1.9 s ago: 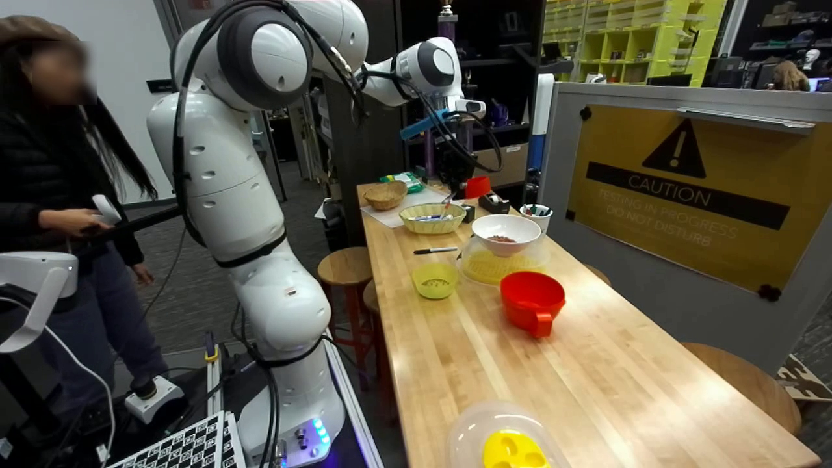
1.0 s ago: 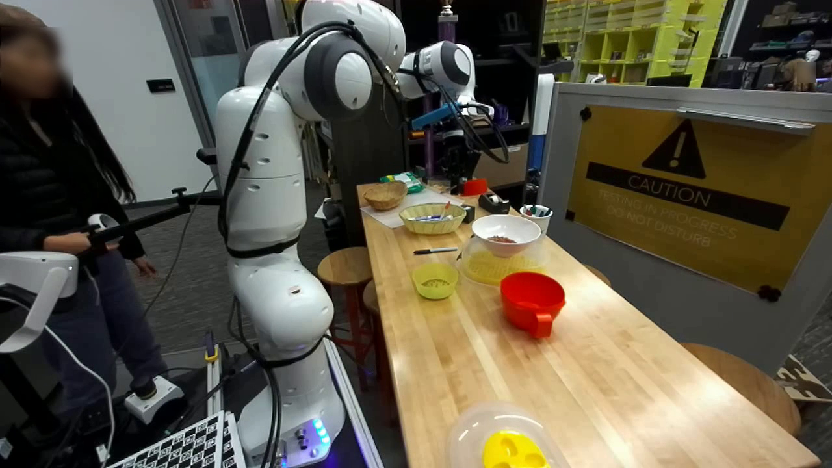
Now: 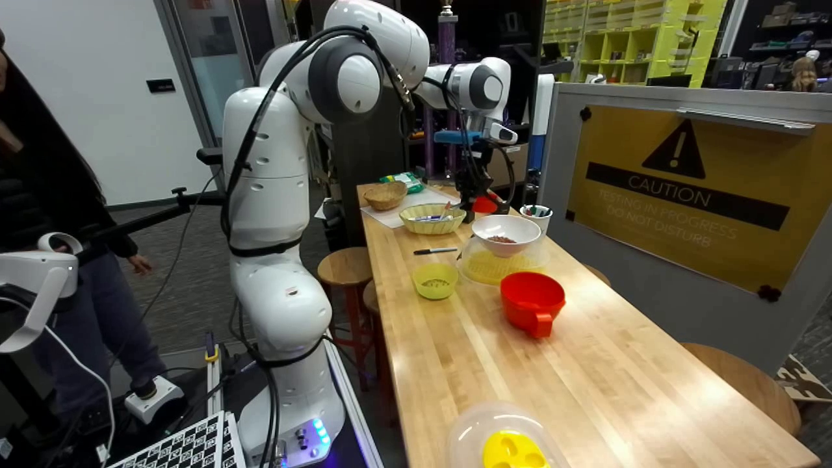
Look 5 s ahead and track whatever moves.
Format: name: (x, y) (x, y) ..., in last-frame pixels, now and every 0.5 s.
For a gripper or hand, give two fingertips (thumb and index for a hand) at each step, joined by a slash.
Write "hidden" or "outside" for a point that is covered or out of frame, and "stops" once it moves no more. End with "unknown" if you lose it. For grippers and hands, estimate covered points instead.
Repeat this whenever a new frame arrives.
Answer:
small red measuring cup: (484, 204) (495, 215) (507, 222) (518, 221) (523, 215) (513, 215) (498, 215) (494, 213) (495, 212) stops
white VR controller: (55, 252) (40, 256) (30, 255) (26, 248) (28, 246) (39, 250) (48, 247) (54, 245) (59, 245) (64, 244) (71, 247)
hand on the left: (46, 254)/(55, 263) (30, 256)/(40, 265) (19, 255)/(30, 264) (14, 247)/(26, 258) (16, 244)/(29, 255) (27, 248)/(41, 260) (39, 245)/(51, 256) (47, 243)/(59, 254) (54, 242)/(66, 253) (61, 241)/(74, 252) (68, 243)/(80, 253)
gripper: (467, 210)/(464, 209) (478, 223)/(474, 222) (487, 233)/(484, 231) (501, 232)/(498, 230) (508, 228)/(505, 227) (496, 228)/(492, 227) (478, 226)/(474, 225) (481, 226)/(477, 225) (482, 224)/(478, 224) stops

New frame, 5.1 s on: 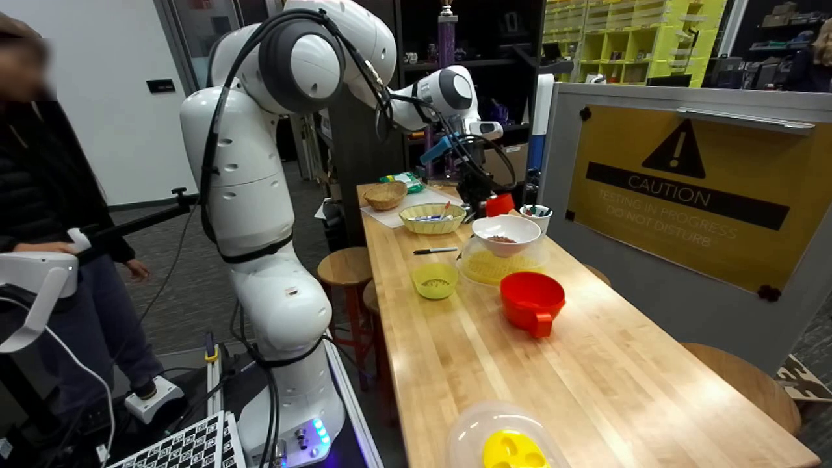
small red measuring cup: (498, 205) (504, 207) (509, 204) (514, 201) (515, 199) (514, 201) (514, 202) (511, 207) (510, 209) (505, 213) (497, 216)
hand on the left: (69, 243)/(81, 254) (70, 248)/(78, 258) (69, 249)/(76, 260) (67, 251)/(74, 262) (64, 252)/(72, 264) (66, 247)/(75, 258) (65, 252)/(74, 263) (66, 253)/(76, 265) (69, 247)/(78, 257) (78, 254)/(95, 265) (85, 257)/(102, 268)
gripper: (482, 218)/(479, 218) (491, 219)/(488, 220) (500, 216)/(496, 219) (506, 213)/(503, 217) (507, 212)/(504, 216) (506, 215)/(503, 219) (507, 214)/(504, 218) (506, 219)/(502, 223) (505, 220)/(501, 224) (504, 219)/(500, 223) (495, 221)/(491, 225)

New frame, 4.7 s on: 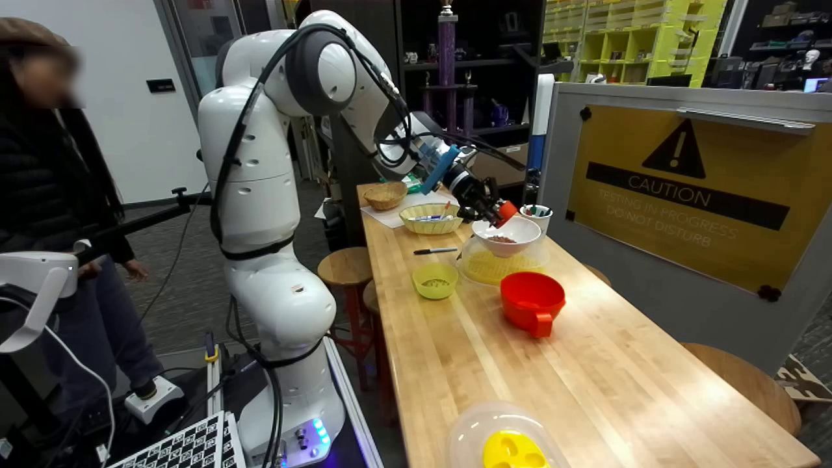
small red measuring cup: (503, 214) (494, 216) (485, 218) (485, 220) (488, 225) (491, 228) (490, 230) (486, 227) (481, 211) (479, 201) (478, 192)
white VR controller: (78, 256) (85, 257) (91, 259) (95, 264) (96, 270) (94, 271) (91, 270) (114, 262) (147, 256) (147, 260) (147, 265)
hand on the left: (81, 256)/(100, 268) (87, 257)/(103, 268) (94, 259)/(105, 269) (96, 263)/(105, 274) (97, 269)/(106, 283) (94, 269)/(103, 284) (88, 269)/(98, 281) (108, 261)/(120, 275) (143, 250)/(150, 270) (142, 256)/(150, 275) (142, 261)/(150, 279)
hand on the right: (131, 274)/(144, 277) (133, 274)/(146, 277) (134, 273)/(147, 277) (135, 273)/(148, 277) (135, 273)/(148, 276) (141, 271)/(154, 274) (159, 270)/(170, 274) (198, 270)/(208, 275) (244, 259)/(251, 265) (248, 254)/(254, 261) (251, 250)/(258, 257)
gripper: (502, 220)/(498, 224) (493, 220)/(488, 224) (486, 221)/(482, 225) (486, 223)/(481, 226) (488, 227)/(483, 231) (491, 230)/(486, 233) (485, 232)/(480, 234) (479, 232)/(474, 233) (462, 208)/(458, 208) (445, 193)/(441, 193) (441, 184)/(440, 183)

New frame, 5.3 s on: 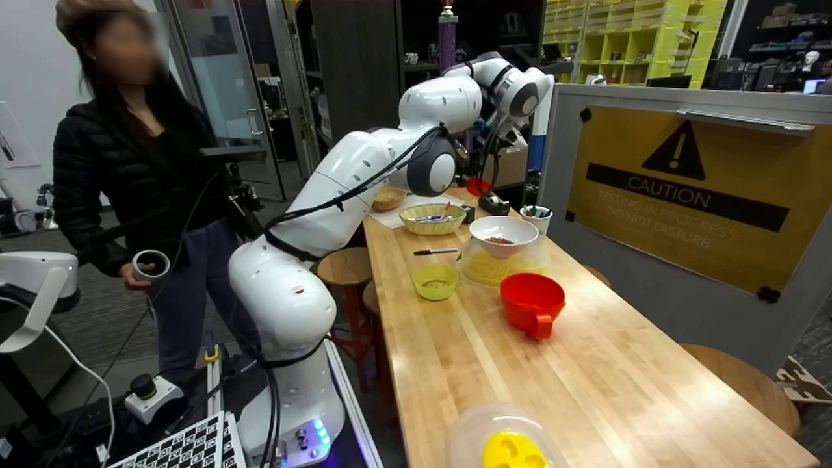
small red measuring cup: (477, 186) (494, 183) (511, 180) (527, 177) (529, 175) (529, 177) (527, 182) (520, 189) (506, 199) (494, 204) (483, 208)
white VR controller: (147, 268) (135, 259) (122, 251) (107, 244) (62, 252) (39, 252) (40, 243) (41, 237) (40, 238) (46, 244) (53, 252)
hand on the left: (142, 265)/(151, 282) (131, 258)/(138, 275) (120, 250)/(126, 267) (107, 244)/(111, 260) (57, 251)/(65, 266) (30, 251)/(42, 265) (32, 243)/(45, 255) (31, 238)/(47, 247) (27, 238)/(49, 242) (32, 244)/(52, 249) (40, 251)/(56, 261)
hand on the right: (254, 247)/(260, 255) (247, 248)/(255, 255) (241, 250)/(249, 256) (233, 252)/(243, 257) (202, 262)/(216, 266) (189, 268)/(204, 271) (196, 267)/(209, 271) stops
gripper: (458, 183)/(458, 181) (485, 186)/(486, 184) (498, 194)/(499, 193) (506, 175)/(507, 173) (505, 168)/(506, 165) (514, 187)/(515, 185) (508, 194)/(510, 191) (499, 192)/(500, 189) (482, 204)/(484, 202) (472, 208)/(473, 206) (453, 211)/(453, 209)

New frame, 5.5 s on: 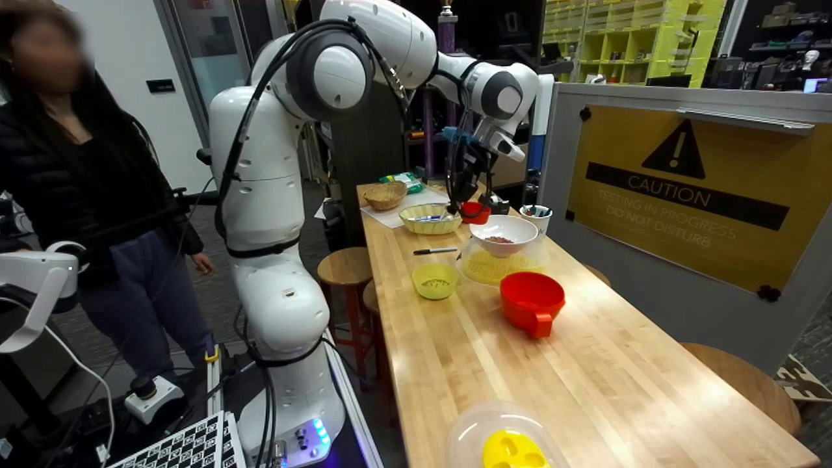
small red measuring cup: (473, 212) (473, 217) (472, 222) (474, 223) (476, 224) (479, 225) (482, 227) stops
white VR controller: (60, 260) (63, 266) (67, 272) (70, 275) (74, 283) (71, 287) (69, 291) (68, 295) (67, 298) stops
hand on the left: (47, 259)/(60, 272) (51, 264)/(62, 278) (55, 270)/(63, 284) (58, 273)/(66, 288) (60, 280)/(69, 295) (58, 284)/(66, 299) (56, 289)/(63, 305) (54, 294)/(60, 311) (52, 298)/(57, 317) stops
gripper: (451, 213)/(450, 211) (451, 214)/(450, 212) (450, 219)/(449, 217) (453, 220)/(451, 218) (455, 219)/(454, 218) (461, 220)/(460, 218) (467, 218)/(466, 216) (467, 219)/(467, 217) (467, 224)/(466, 222) stops

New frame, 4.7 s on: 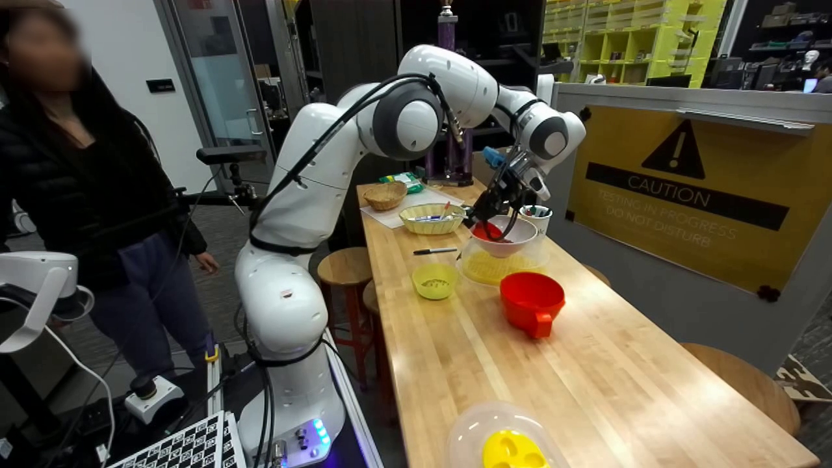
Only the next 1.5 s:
white VR controller: (69, 302) (70, 304) (66, 308) (41, 314)
hand on the left: (55, 300)/(56, 320) (55, 304)/(56, 322) (48, 308)/(50, 326) (28, 309)/(26, 327)

